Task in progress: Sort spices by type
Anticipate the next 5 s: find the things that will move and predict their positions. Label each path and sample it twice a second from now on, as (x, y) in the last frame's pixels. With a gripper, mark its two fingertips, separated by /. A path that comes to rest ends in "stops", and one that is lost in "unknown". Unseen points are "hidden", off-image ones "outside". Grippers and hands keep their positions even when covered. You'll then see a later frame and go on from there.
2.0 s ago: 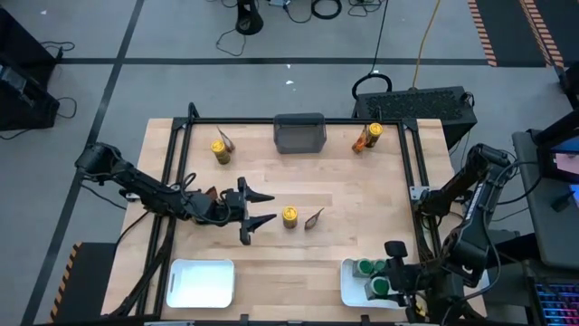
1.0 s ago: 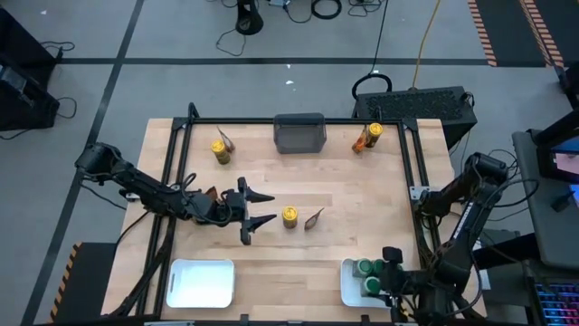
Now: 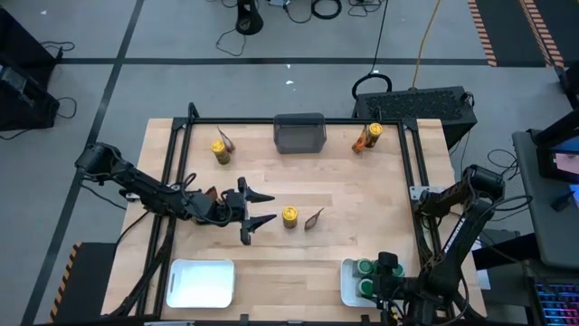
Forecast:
green-lidded spice jar: (394, 270) (394, 270) (394, 270) (394, 270) (394, 270) hidden hidden hidden hidden hidden (386, 286)
robot's right gripper: (362, 295)/(363, 280) (363, 294)/(363, 279) (364, 294)/(364, 280) (365, 294)/(365, 279) (366, 299)/(366, 277) (382, 295)/(383, 273) (396, 284)/(399, 263) (396, 280)/(397, 260) (395, 280)/(397, 261) (396, 277)/(398, 265) (396, 292)/(396, 279)

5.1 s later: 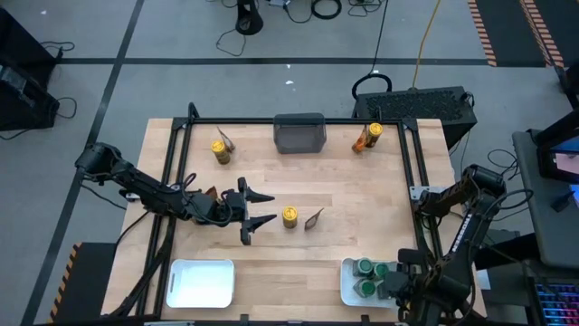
green-lidded spice jar: (385, 290) (377, 291) stops
robot's right gripper: (394, 293)/(394, 279) (383, 292)/(383, 278) (380, 290)/(381, 276) (380, 294)/(382, 274) (379, 302)/(379, 280) (378, 295)/(377, 278) (379, 305)/(379, 301) (378, 311)/(378, 310) (374, 303)/(374, 303) (374, 302)/(374, 302) (367, 290)/(367, 290)

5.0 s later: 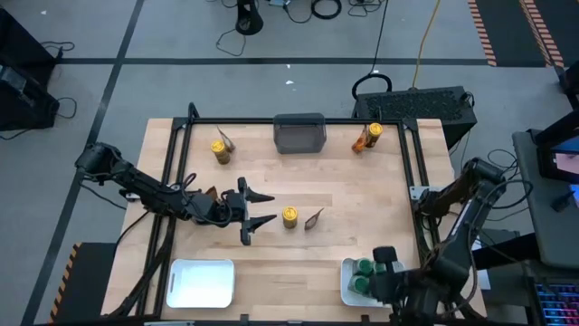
robot's left gripper: (275, 199)/(277, 216) (276, 204)/(277, 221) (282, 194)/(283, 210) (284, 190)/(285, 206) (284, 194)/(285, 210) (296, 203)/(295, 219) (300, 201)/(300, 217) (299, 200)/(297, 220) (298, 205)/(296, 224) stops
robot's right gripper: (367, 290)/(367, 290) (351, 244)/(351, 244) (340, 218)/(340, 218) (341, 202)/(341, 202) stops

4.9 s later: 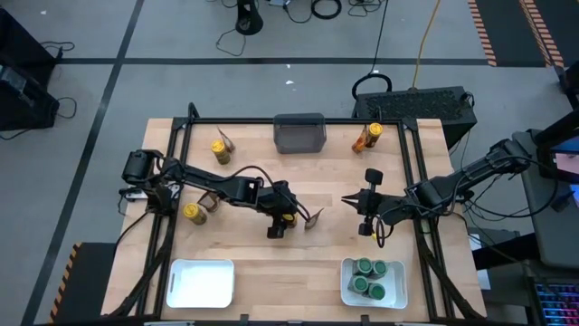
yellow-lidded spice jar: (289, 217) (290, 216) (289, 181) (286, 122) stops
robot's left gripper: (295, 207)/(294, 223) (296, 207)/(295, 221) (294, 168)/(295, 183) (286, 111)/(292, 122) (290, 113)/(297, 121) (286, 113)/(293, 121) (286, 110)/(295, 119) (286, 111)/(295, 120) (280, 100)/(288, 113) (245, 114)/(252, 129) (221, 144)/(227, 159)

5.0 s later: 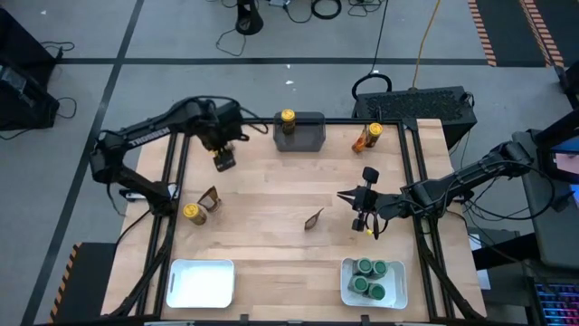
yellow-lidded spice jar: (221, 152) (221, 152) (221, 152) (221, 152) (221, 152) (221, 152) (221, 152) (220, 152) (218, 154) (245, 158) (270, 152)
robot's left gripper: (221, 144)/(227, 159) (214, 149)/(219, 164) (215, 139)/(219, 155) (216, 136)/(221, 150) (220, 137)/(225, 152) (217, 137)/(222, 151) (217, 146)/(222, 159) (216, 146)/(222, 159) (214, 147)/(219, 158) (237, 151)/(241, 161) (278, 140)/(281, 152)

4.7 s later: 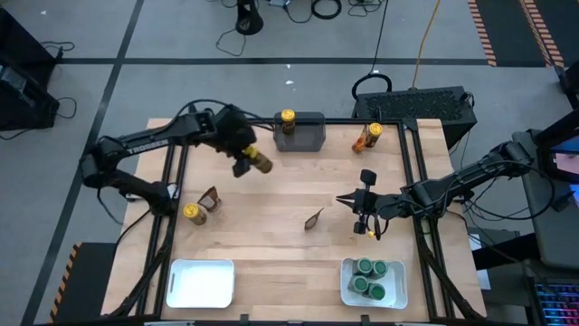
yellow-lidded spice jar: (258, 159) (277, 148) (293, 138) (290, 137) (287, 136) (285, 137) stops
robot's left gripper: (254, 150)/(257, 162) (289, 135)/(291, 148) (286, 125)/(289, 137) (282, 123)/(286, 135) (282, 126)/(285, 137) (280, 126)/(284, 140) (282, 119)/(286, 135) (255, 139)/(258, 158) (227, 183)/(231, 203) (197, 196)/(203, 214) (189, 200)/(194, 218)

